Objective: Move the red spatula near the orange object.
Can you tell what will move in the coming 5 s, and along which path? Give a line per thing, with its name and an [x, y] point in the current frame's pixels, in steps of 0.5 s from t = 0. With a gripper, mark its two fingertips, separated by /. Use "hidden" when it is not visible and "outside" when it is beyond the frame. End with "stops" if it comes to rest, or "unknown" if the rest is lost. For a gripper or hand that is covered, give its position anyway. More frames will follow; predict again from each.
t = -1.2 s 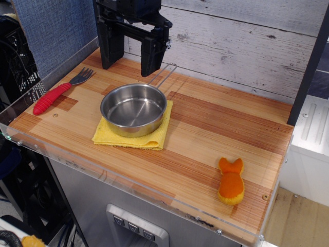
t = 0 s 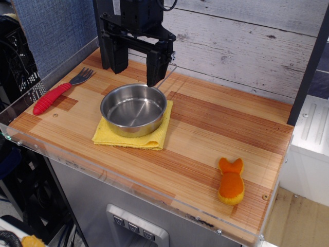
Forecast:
red-handled fork: [62, 90] [62, 90] [62, 90] [62, 90] [62, 90] [62, 90] [62, 90] [63, 91] [65, 93] [67, 94] [66, 99]
black robot gripper: [118, 73]/[153, 85] [66, 39]/[97, 45] [19, 22]/[45, 23] [35, 39]/[61, 44] [51, 56]/[78, 64] [55, 70]/[81, 80] [51, 82]/[76, 92] [51, 90]/[75, 100] [54, 92]/[76, 102] [59, 93]/[74, 100] [59, 97]/[72, 103]

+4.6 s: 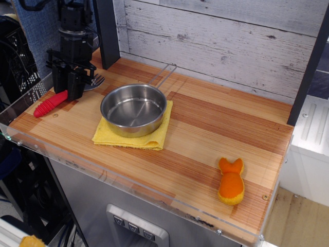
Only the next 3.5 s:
red-handled fork: [67, 95] [72, 92] [104, 58] [204, 115] [280, 154] [191, 92] [173, 93] [218, 137]
orange plush fish: [231, 182] [231, 182] [231, 182] [235, 183] [245, 184] [206, 171] [198, 169] [218, 183]
black robot gripper: [60, 94]/[73, 100] [65, 90]/[79, 97] [96, 58]/[110, 66] [194, 115]/[213, 122] [268, 157]/[289, 165] [181, 93]/[201, 97] [163, 95]/[181, 98] [208, 137]/[226, 144]

